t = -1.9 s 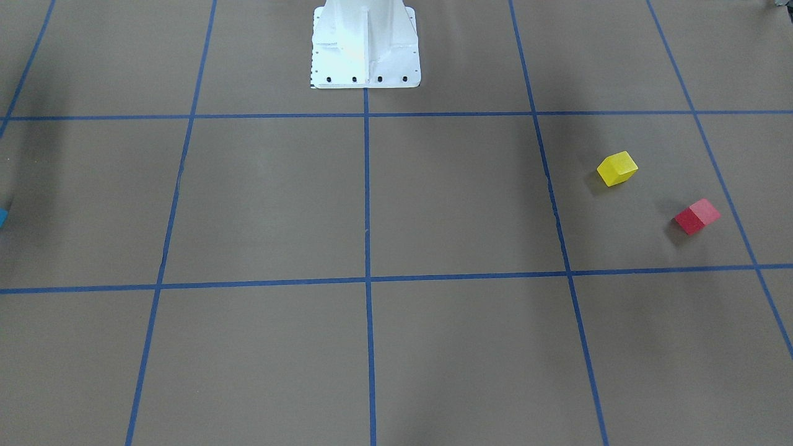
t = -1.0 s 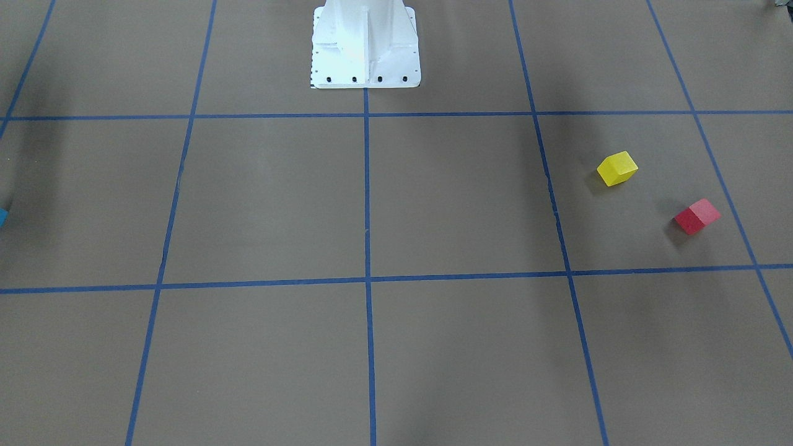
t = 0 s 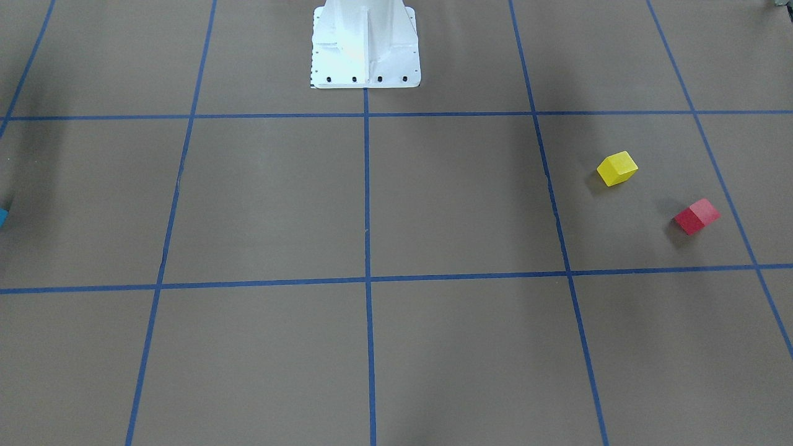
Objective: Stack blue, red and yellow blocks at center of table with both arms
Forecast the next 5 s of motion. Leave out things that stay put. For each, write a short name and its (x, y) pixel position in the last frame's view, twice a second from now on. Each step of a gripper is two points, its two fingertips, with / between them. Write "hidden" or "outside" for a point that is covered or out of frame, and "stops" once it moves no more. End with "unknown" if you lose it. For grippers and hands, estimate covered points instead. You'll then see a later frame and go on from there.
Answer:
blue block: (0, 218) (0, 218) (0, 218) (0, 218) (0, 218) (0, 218) (39, 216) (87, 214) (165, 210) (260, 205) (354, 200)
robot's right gripper: outside outside outside outside (3, 208)/outside (6, 215)/outside (4, 215)/outside (56, 209)/(28, 210) (253, 203)/(227, 204) (365, 197)/(340, 197) (377, 199)/(352, 198)

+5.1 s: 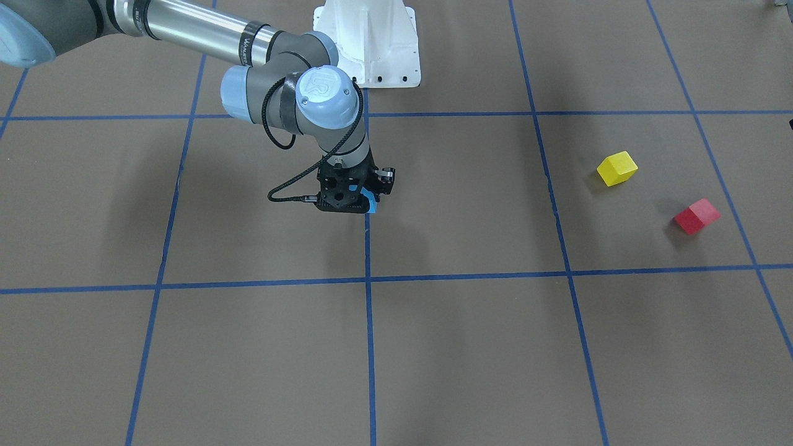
robot's left gripper: outside outside outside outside outside outside outside/(770, 142) (767, 166)/(726, 170) (759, 196)/(722, 208) (728, 208)/(696, 223) (718, 211)/(687, 226)
robot's right gripper: (377, 199)/(353, 198) (382, 203)/(358, 202) (381, 201)/(357, 201) (380, 200)/(357, 201) (381, 199)/(357, 200) (385, 198)/(353, 199) (378, 184)/(336, 187) (334, 163)/(288, 165) (311, 169)/(265, 170) (305, 172)/(258, 172) (304, 173)/(258, 173)

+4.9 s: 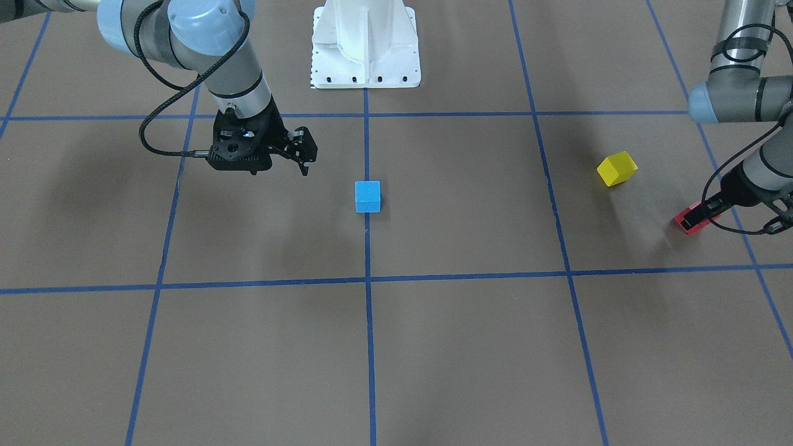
red block: (696, 217) (695, 216) (686, 214) (594, 202) (491, 192) (389, 182) (370, 181) stops
robot's left gripper: (719, 211)/(687, 226) (715, 211)/(686, 225) (700, 215)/(682, 223) (613, 202)/(589, 209) (454, 179)/(427, 184) (385, 185)/(359, 185) stops
robot's right gripper: (304, 173)/(258, 173) (305, 171)/(259, 171) (304, 165)/(256, 166) (271, 164)/(223, 164) (218, 169)/(170, 165) (165, 174)/(116, 168) (126, 171)/(75, 168) stops

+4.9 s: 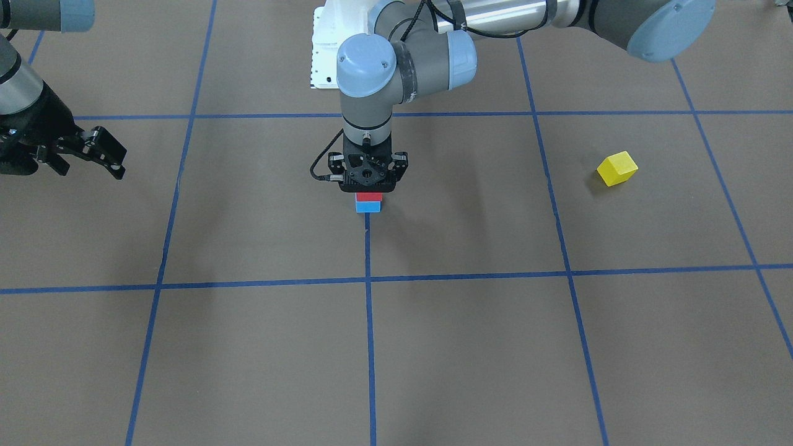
robot's left gripper: (382, 191)/(357, 190) (381, 190)/(356, 190) (380, 190)/(355, 190) (379, 190)/(354, 189) (379, 189)/(355, 189) (382, 188)/(352, 188) (388, 183)/(344, 183) (426, 142)/(380, 141) (541, 123)/(497, 123) (629, 139)/(586, 141) (636, 159)/(596, 164)
robot's right gripper: (121, 175)/(70, 171) (122, 176)/(70, 173) (122, 177)/(70, 173) (122, 177)/(70, 174) (122, 177)/(70, 174) (122, 178)/(70, 174) (123, 178)/(71, 174) (122, 178)/(70, 174) (116, 180)/(65, 176) (105, 182)/(53, 179) (105, 182)/(53, 179)

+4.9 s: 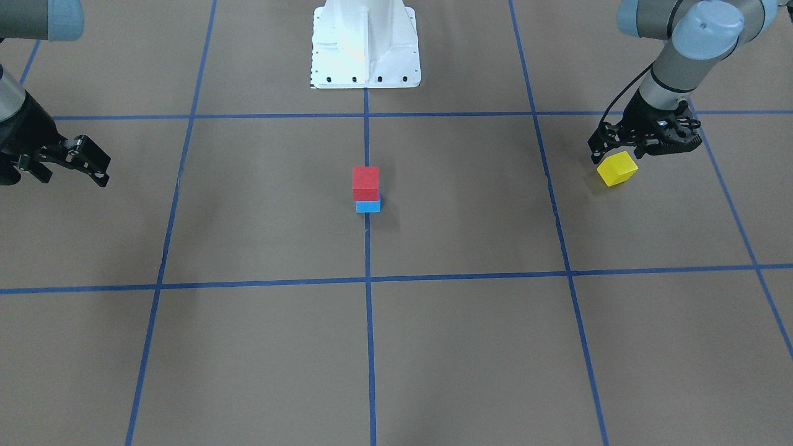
yellow block: (617, 168) (617, 168) (617, 168) (617, 168) (617, 168) (578, 168) (517, 168) (460, 167) (427, 168) (394, 169) (367, 170)
robot's left gripper: (635, 157)/(596, 161) (636, 160)/(599, 165) (636, 157)/(600, 165) (638, 161)/(602, 169) (636, 163)/(603, 171) (622, 166)/(601, 172) (563, 164)/(541, 166) (461, 169)/(435, 169) (397, 176)/(368, 176) (386, 174)/(358, 173) (381, 170)/(354, 169)
robot's right gripper: (105, 182)/(53, 179) (106, 182)/(53, 179) (106, 182)/(54, 179) (106, 182)/(54, 179) (107, 181)/(54, 178) (107, 178)/(55, 175) (100, 175)/(48, 172) (73, 178)/(19, 175) (31, 187)/outside (22, 184)/outside (19, 184)/outside

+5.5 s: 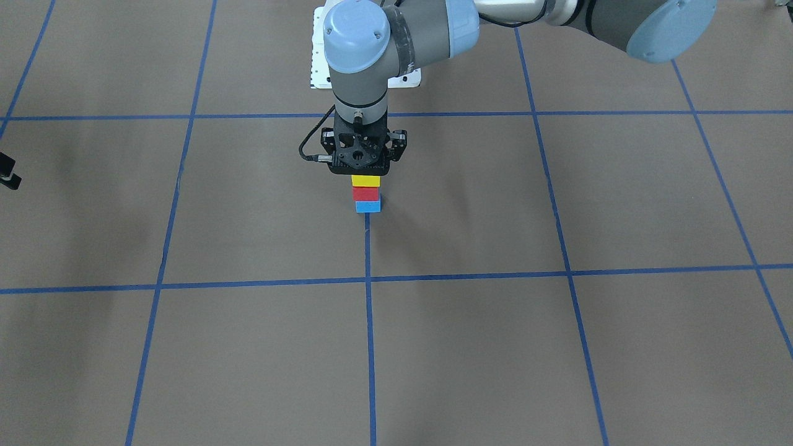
robot's left gripper: (381, 169)/(353, 168) (380, 169)/(353, 168) (380, 169)/(353, 168) (380, 169)/(353, 168) (379, 169)/(352, 168) (378, 170)/(351, 168) (381, 170)/(347, 168) (387, 161)/(340, 159) (509, 139)/(459, 134) (708, 142)/(655, 133) outside
robot's right gripper: (18, 184)/outside (18, 184)/outside (18, 184)/outside (17, 184)/outside (17, 185)/outside (18, 185)/outside (17, 185)/outside (14, 185)/outside outside outside outside

